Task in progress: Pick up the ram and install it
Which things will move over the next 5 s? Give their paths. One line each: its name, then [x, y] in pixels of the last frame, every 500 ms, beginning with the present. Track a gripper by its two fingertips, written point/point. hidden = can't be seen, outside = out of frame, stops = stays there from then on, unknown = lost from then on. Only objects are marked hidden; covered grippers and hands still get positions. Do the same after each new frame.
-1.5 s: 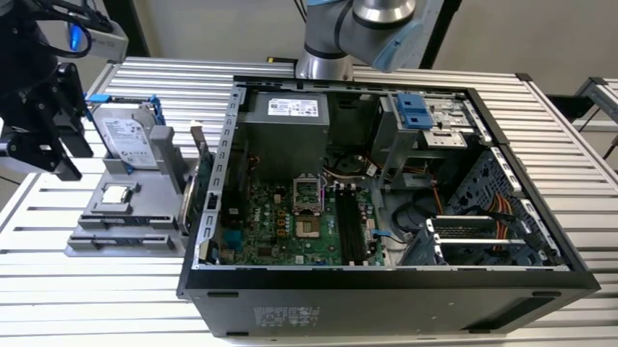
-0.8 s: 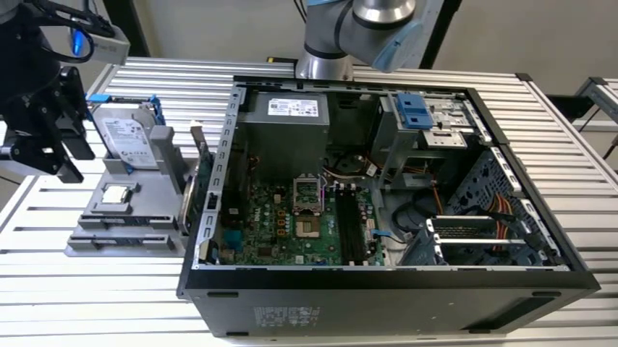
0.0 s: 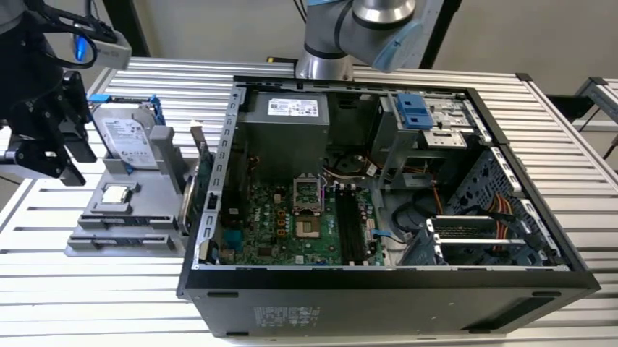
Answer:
gripper: [91, 140]/[64, 196] [92, 141]/[65, 197] [93, 143]/[66, 199] [94, 144]/[68, 200] [95, 146]/[69, 202] [96, 148]/[70, 203] [97, 149]/[71, 204] [98, 151]/[73, 206] [98, 152]/[74, 207] stops

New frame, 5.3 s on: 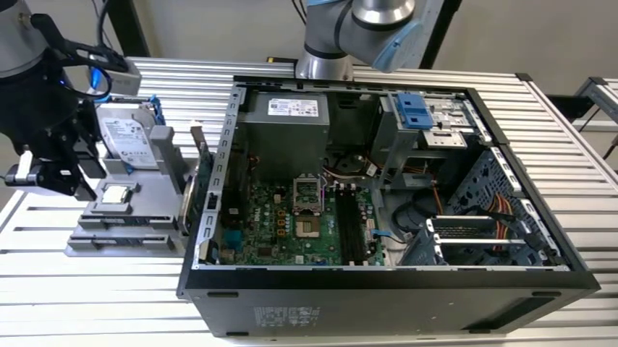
gripper: [101, 156]/[77, 211] [102, 158]/[78, 212] [102, 159]/[79, 214] [103, 161]/[80, 216] [104, 163]/[81, 217] [105, 164]/[82, 218] [105, 166]/[83, 220] [106, 167]/[84, 221] stops

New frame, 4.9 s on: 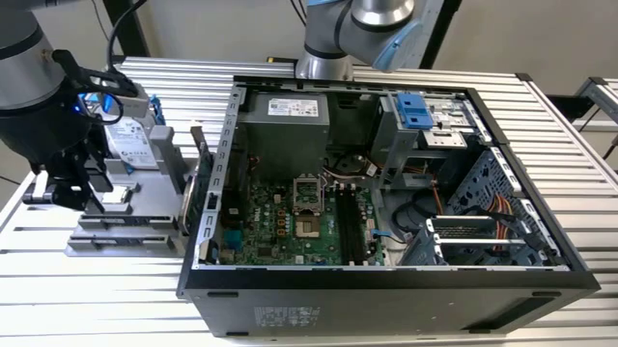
gripper: [108, 171]/[85, 225] [108, 172]/[86, 226] [109, 174]/[87, 228] [109, 176]/[88, 229] [110, 178]/[88, 231] [111, 179]/[89, 232] [111, 181]/[90, 234] [112, 182]/[91, 235] stops

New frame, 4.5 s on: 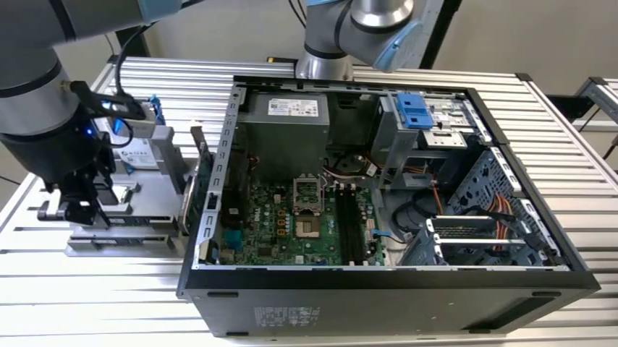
gripper: [113, 185]/[93, 238] [113, 187]/[93, 239] [113, 188]/[93, 241] [115, 190]/[95, 243] [116, 192]/[96, 245] [117, 194]/[98, 247] [118, 196]/[99, 248] [119, 198]/[101, 250] [120, 200]/[102, 251] stops

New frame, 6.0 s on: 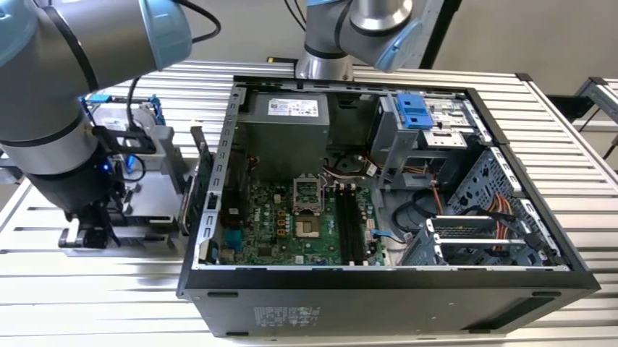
gripper: [122, 208]/[105, 260] [123, 210]/[106, 261] [124, 211]/[107, 263] [126, 213]/[108, 264] [127, 214]/[109, 266] [127, 215]/[109, 266] [125, 224]/[113, 258] [121, 243]/[121, 243] stops

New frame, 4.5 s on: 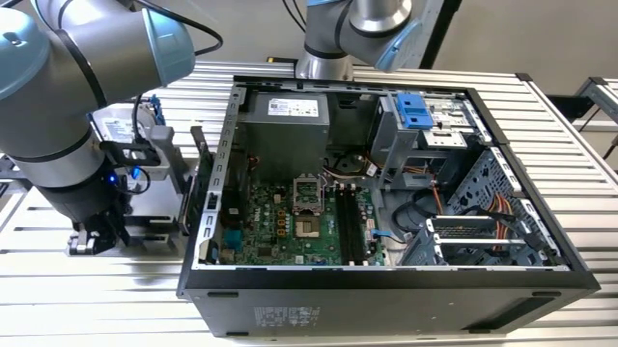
RAM stick: [120, 241] [119, 240] [117, 238] [116, 237] [115, 235] [114, 234] [113, 233] [112, 232] [111, 231] stops
gripper: [121, 243]/[121, 243] [120, 242]/[120, 242] [119, 240]/[119, 240] [118, 239]/[118, 239] [117, 237]/[117, 237] [116, 236]/[116, 236] [116, 235]/[116, 235] [115, 235]/[115, 235] [114, 233]/[114, 233] stops

